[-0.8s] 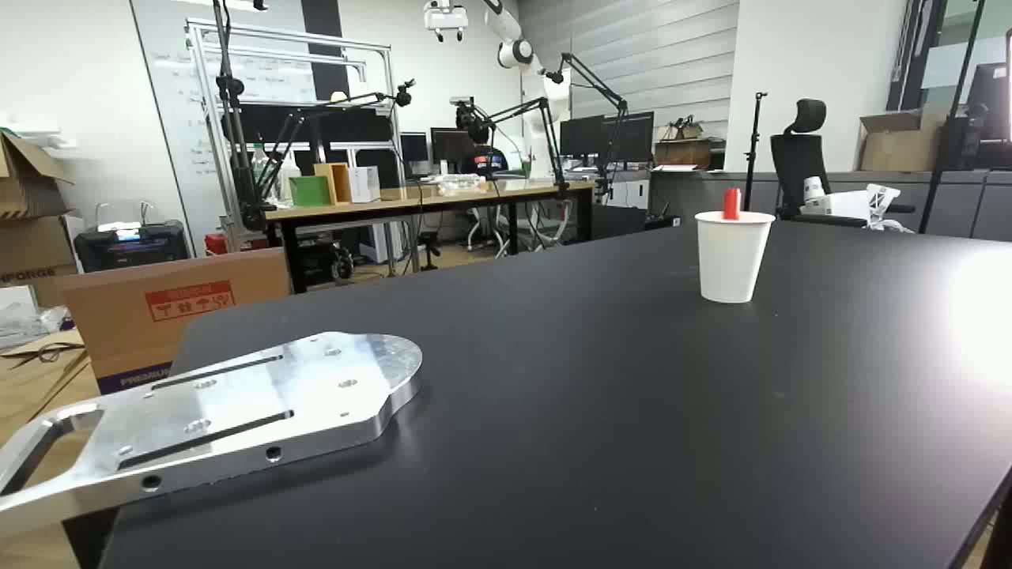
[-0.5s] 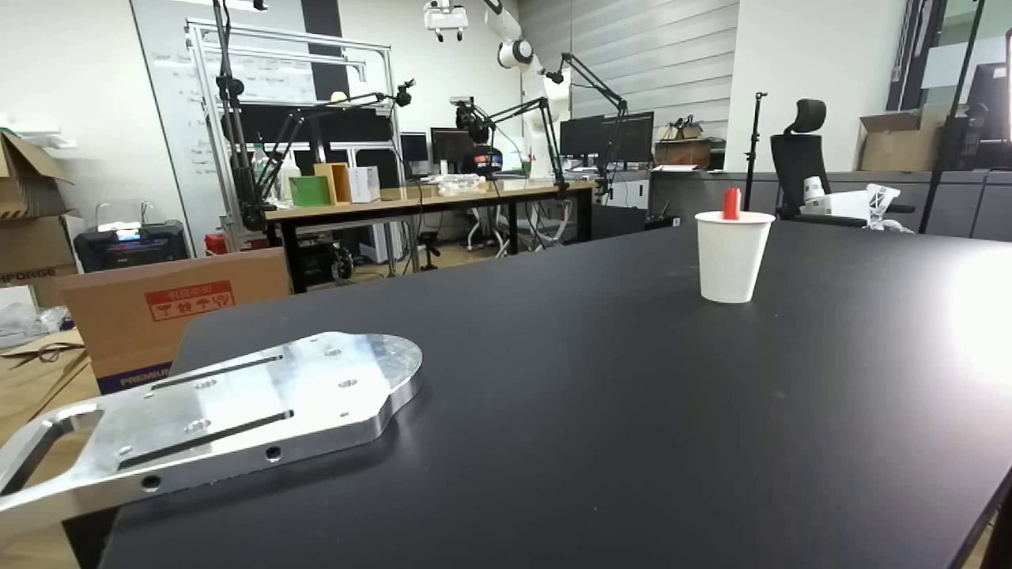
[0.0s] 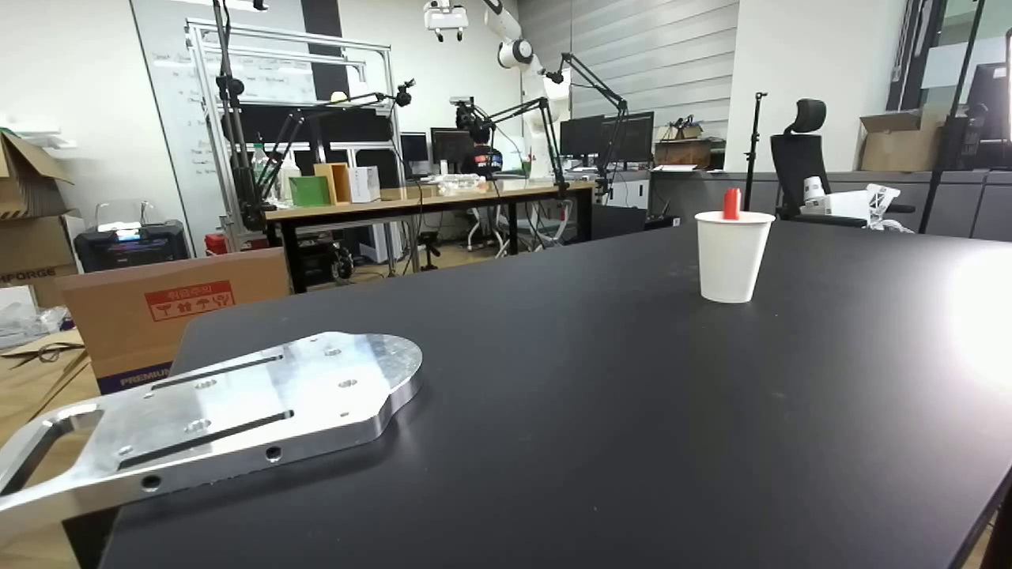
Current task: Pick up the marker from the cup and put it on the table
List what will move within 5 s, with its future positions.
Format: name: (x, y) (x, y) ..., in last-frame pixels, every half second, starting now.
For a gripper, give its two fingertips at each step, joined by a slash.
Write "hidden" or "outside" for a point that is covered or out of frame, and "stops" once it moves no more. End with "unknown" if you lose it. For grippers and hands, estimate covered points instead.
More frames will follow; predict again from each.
gripper: outside outside (896, 73)/(862, 51) (799, 131)/(756, 110) (767, 140)/(717, 122) (760, 137)/(710, 116) (758, 139)/(708, 119) (750, 170)/(700, 151) (747, 189)/(694, 172) (748, 195)/(694, 178) (752, 202)/(695, 185)

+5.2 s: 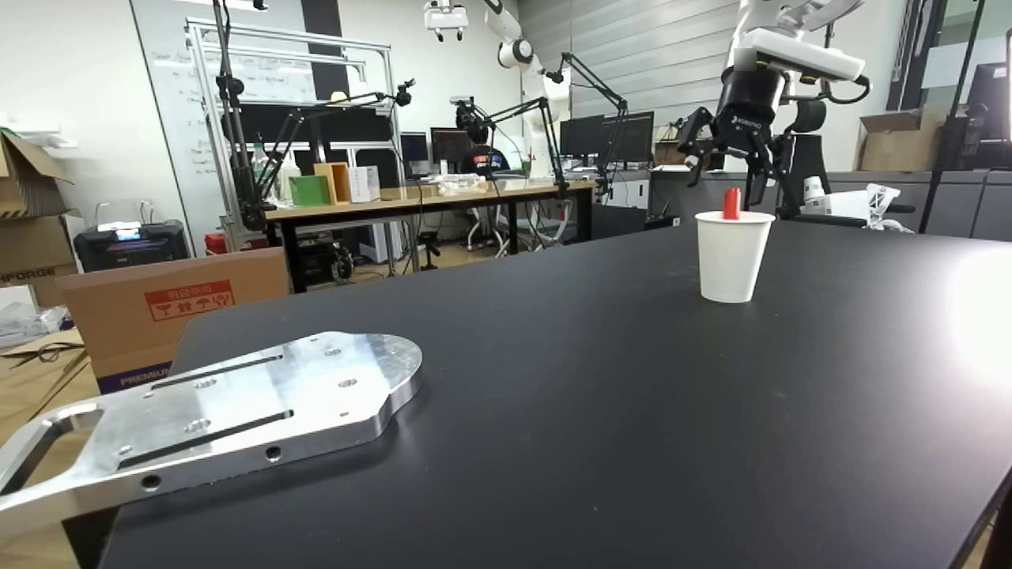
red-capped marker: (729, 242) (728, 242) (719, 242) (715, 226) (711, 211) (710, 174) (714, 136) (719, 125) (718, 165) (718, 210) (729, 228)
gripper: (752, 205)/(695, 188) (745, 210)/(703, 198) (730, 209)/(716, 205) (726, 204)/(713, 200) (720, 189)/(708, 185) (721, 147)/(708, 142) (740, 76)/(727, 71) (742, 86)/(730, 81) (737, 137)/(726, 133) (739, 186)/(729, 183) (737, 193)/(724, 189)

